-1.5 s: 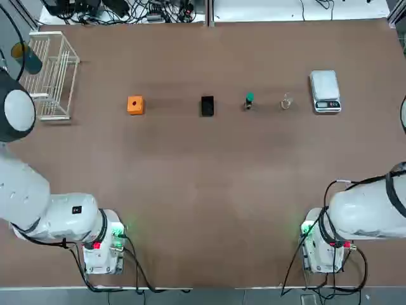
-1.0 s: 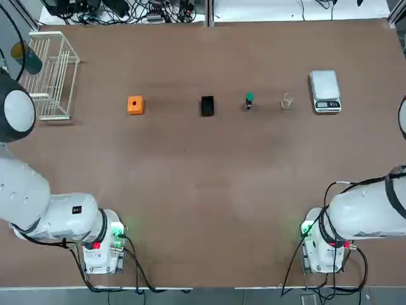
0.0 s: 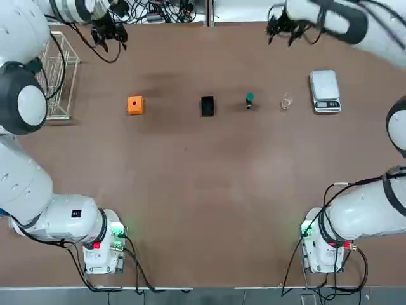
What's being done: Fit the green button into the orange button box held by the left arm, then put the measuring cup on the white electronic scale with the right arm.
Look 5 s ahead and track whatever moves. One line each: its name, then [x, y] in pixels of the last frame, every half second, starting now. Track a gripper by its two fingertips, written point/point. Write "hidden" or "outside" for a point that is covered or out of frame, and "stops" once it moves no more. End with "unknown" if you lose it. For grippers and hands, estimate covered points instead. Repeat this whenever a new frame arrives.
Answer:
green push button: [249, 100] [249, 100] [249, 100] [249, 100] [249, 100] [249, 100] [249, 100] [250, 100] [248, 93] [230, 76] [210, 88]
left gripper: [107, 52]/[126, 50] [113, 66]/[131, 64] [119, 80]/[136, 78] [126, 95]/[143, 93] [129, 100]/[145, 98] [128, 101]/[145, 99] [128, 102]/[144, 100] stops
right gripper: [269, 44]/[289, 46] [258, 64]/[277, 66] [247, 84]/[264, 87] [244, 93]/[259, 96] [243, 97]/[256, 100] [244, 98]/[254, 101] [245, 99]/[253, 101] [246, 98]/[253, 100] [245, 92]/[252, 94] [226, 75]/[234, 77] [207, 86]/[214, 88]

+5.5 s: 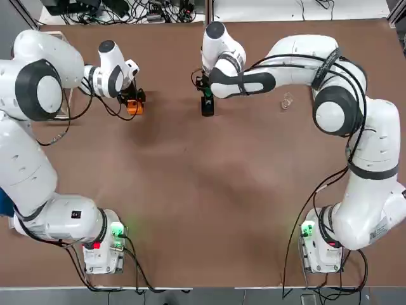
orange button box: [135, 105] [134, 104] [134, 93] [134, 78] [137, 71] [141, 62] [149, 62] [163, 66] [177, 71] [189, 78] [198, 85]
left gripper: [126, 108]/[143, 107] [126, 106]/[143, 105] [125, 95]/[142, 93] [125, 79]/[142, 78] [128, 73]/[146, 72] [133, 64]/[150, 62] [140, 64]/[158, 63] [153, 68]/[171, 67] [168, 73]/[186, 71] [181, 80]/[198, 78] [190, 87]/[207, 85]
right gripper: [204, 95]/[211, 97] [204, 97]/[211, 99] [204, 99]/[211, 101] [204, 101]/[211, 103] [204, 102]/[211, 103] [202, 99]/[213, 102] [204, 85]/[218, 88] [232, 60]/[249, 64] [266, 32]/[287, 36] [304, 13]/[327, 16] [335, 8]/[360, 10]

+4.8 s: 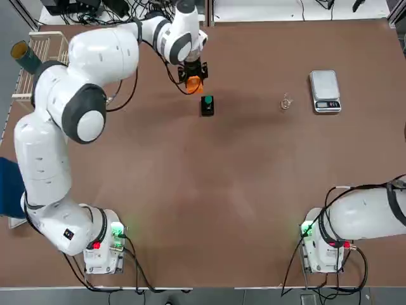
orange button box: [195, 84] [204, 87] [205, 90] [207, 93] [208, 97] stops
left gripper: [186, 86]/[203, 84] [195, 88]/[213, 87] [197, 91]/[214, 90] [198, 95]/[215, 94] [200, 98]/[216, 97] stops
right gripper: [329, 9]/[354, 11] [344, 8]/[369, 8] [323, 29]/[346, 31] [303, 51]/[323, 54] [282, 73]/[299, 78] [280, 85]/[296, 89] [277, 89]/[291, 93] [277, 92]/[289, 96] [277, 95]/[289, 98] [278, 97]/[288, 100] [280, 98]/[287, 100]

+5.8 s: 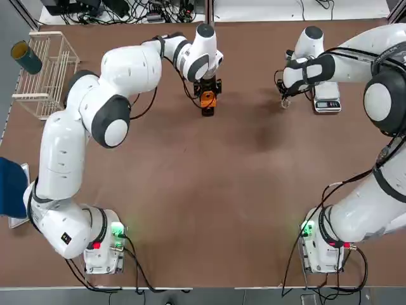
clear measuring cup: [287, 100] [287, 101] [286, 101] [293, 95] [309, 83] [325, 77] stops
right gripper: [282, 99]/[287, 100] [283, 99]/[287, 101] [283, 99]/[287, 100] [289, 92]/[293, 94] [306, 81]/[309, 82] [322, 75]/[325, 76] [325, 75]/[329, 76] stops

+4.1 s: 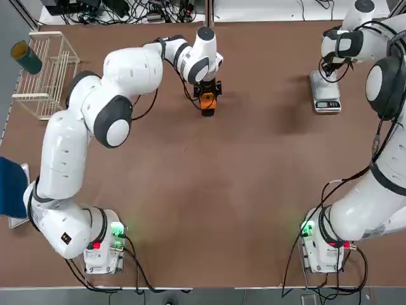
left gripper: [199, 101]/[217, 100] [199, 100]/[217, 99] [199, 99]/[217, 99] [199, 98]/[217, 98] [199, 96]/[217, 95] [199, 93]/[217, 91] [203, 90]/[213, 90] [206, 91]/[210, 91] [207, 93]/[210, 93] stops
right gripper: [325, 76]/[329, 78] [325, 77]/[329, 78] [325, 77]/[329, 78] [324, 77]/[330, 79] [323, 77]/[331, 78] [323, 76]/[332, 77] [324, 67]/[336, 65] [324, 48]/[341, 45] outside outside outside

